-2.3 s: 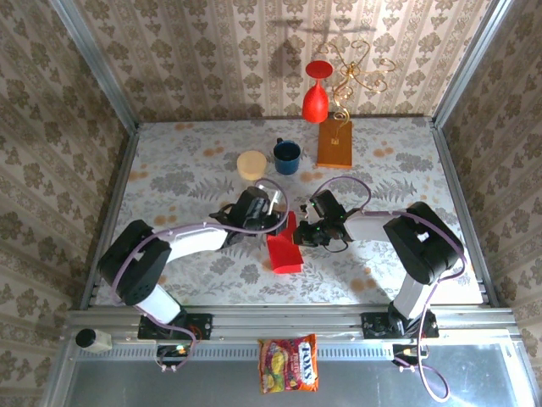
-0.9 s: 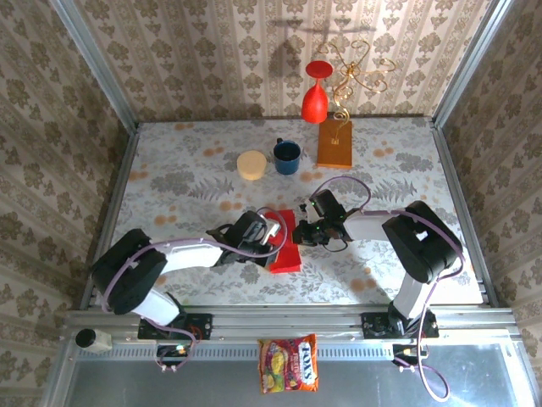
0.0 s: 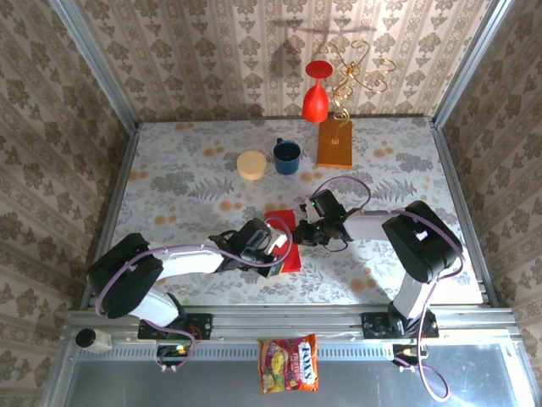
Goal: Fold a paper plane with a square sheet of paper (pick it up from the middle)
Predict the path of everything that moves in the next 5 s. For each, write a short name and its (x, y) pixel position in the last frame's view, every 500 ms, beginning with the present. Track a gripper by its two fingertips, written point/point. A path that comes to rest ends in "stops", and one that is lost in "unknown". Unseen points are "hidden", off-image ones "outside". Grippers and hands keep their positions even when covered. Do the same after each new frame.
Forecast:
robot's left gripper: (281, 267)/(281, 267) (276, 271)/(276, 271) (270, 234)/(272, 235) (273, 222)/(274, 223) (271, 228)/(271, 228) stops
robot's right gripper: (294, 242)/(295, 242) (294, 242)/(295, 242) (294, 242)/(295, 242) (294, 242)/(295, 242) (295, 242)/(296, 243) (280, 237)/(280, 237) (269, 252)/(270, 252) (266, 256)/(266, 256) (271, 263)/(271, 263) (272, 262)/(272, 262) (270, 253)/(270, 253)

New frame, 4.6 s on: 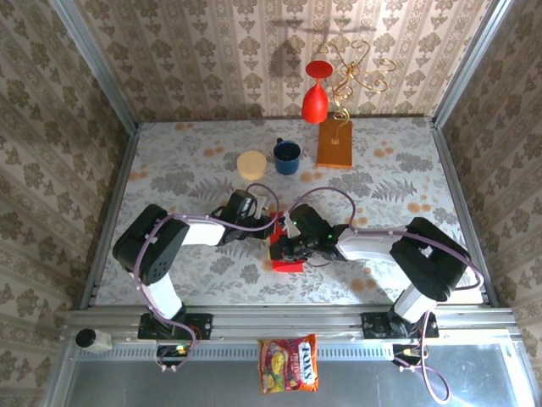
robot's left gripper: (273, 227)/(273, 227) (273, 227)/(273, 227) (273, 227)/(273, 227) (273, 227)/(273, 227) (273, 227)/(273, 227) (274, 226)/(274, 226) (275, 223)/(275, 223) (276, 218)/(276, 218) (275, 215)/(277, 215) (264, 192)/(267, 192) (253, 197)/(256, 196)
robot's right gripper: (270, 258)/(270, 258) (270, 254)/(270, 254) (269, 260)/(269, 260) (274, 273)/(274, 273) (284, 263)/(284, 263) (273, 260)/(273, 260) (273, 260)/(273, 260) (274, 256)/(274, 256) (273, 255)/(273, 255) (273, 258)/(273, 258) (277, 251)/(277, 251)

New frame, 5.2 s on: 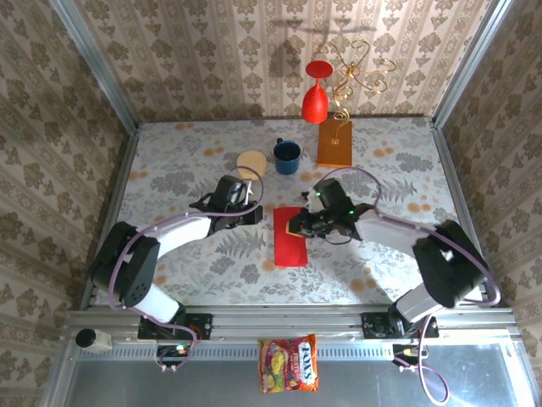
robot's left gripper: (258, 212)/(261, 212) (279, 231)/(283, 232) (279, 235)/(282, 235) (278, 236)/(281, 237) (276, 235)/(281, 236) (273, 244)/(284, 251) (278, 246)/(290, 257) (285, 249)/(292, 256) (291, 249)/(291, 249) (279, 244)/(279, 244) (279, 252)/(279, 252)
robot's right gripper: (288, 232)/(288, 232) (314, 259)/(323, 263) (307, 261)/(315, 264) (303, 261)/(307, 262) (304, 260)/(304, 260) (299, 249)/(299, 249) (299, 249)/(299, 249) (299, 250)/(299, 250) (302, 245)/(308, 248) (298, 215)/(309, 216) (285, 227)/(295, 225)

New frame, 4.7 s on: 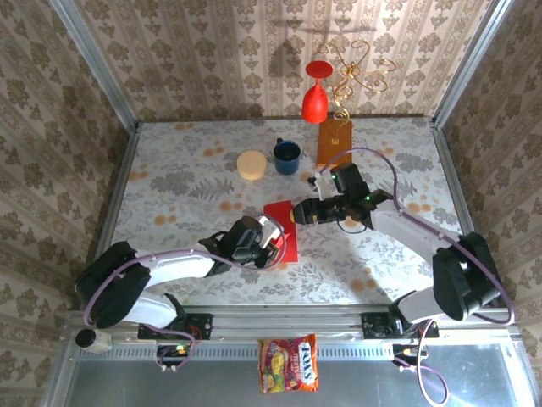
robot's right gripper: (292, 218)/(303, 217) (280, 228)/(289, 226) (281, 232)/(289, 231) (282, 226)/(288, 227) (281, 234)/(289, 235) (279, 217)/(283, 218) (283, 233)/(291, 234) (285, 239)/(293, 241) (292, 237)/(304, 246) (288, 236)/(298, 247) (288, 237)/(292, 242)

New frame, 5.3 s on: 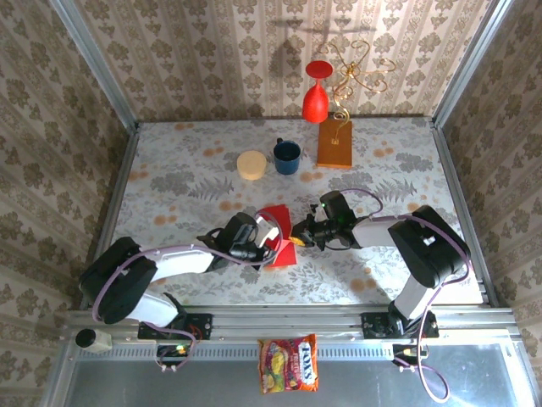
robot's left gripper: (277, 255)/(277, 255) (279, 248)/(284, 251) (282, 245)/(287, 249) (283, 247)/(288, 252) (286, 250)/(286, 250) (289, 252)/(289, 252) (288, 252)/(288, 252) (281, 246)/(281, 246) (276, 245)/(276, 245) stops
robot's right gripper: (289, 239)/(290, 240) (289, 239)/(290, 239) (290, 240)/(290, 240) (290, 241)/(290, 241) (294, 236)/(298, 240) (290, 211)/(292, 212) (289, 225)/(289, 225) stops

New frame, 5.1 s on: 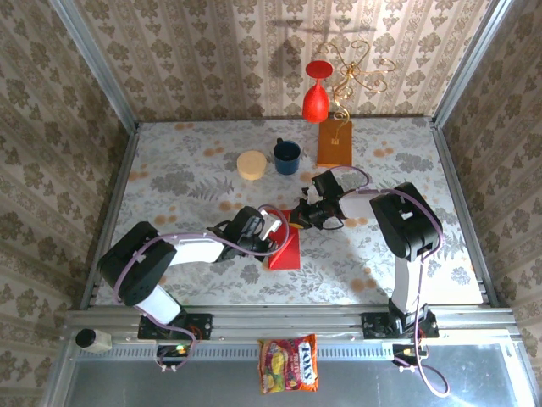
robot's left gripper: (275, 246)/(275, 246) (275, 245)/(275, 245) (276, 244)/(276, 244) (276, 244)/(276, 244) (276, 244)/(276, 244) (276, 244)/(276, 244) (276, 243)/(276, 243) (276, 243)/(276, 243) (276, 242)/(276, 242) (269, 229)/(275, 233) (288, 256)/(288, 256)
robot's right gripper: (290, 224)/(290, 224) (291, 224)/(291, 224) (292, 213)/(292, 213) (289, 239)/(289, 239) (290, 242)/(290, 242) (285, 240)/(285, 240) (284, 251)/(284, 251) (287, 233)/(287, 233) (288, 241)/(288, 241) stops

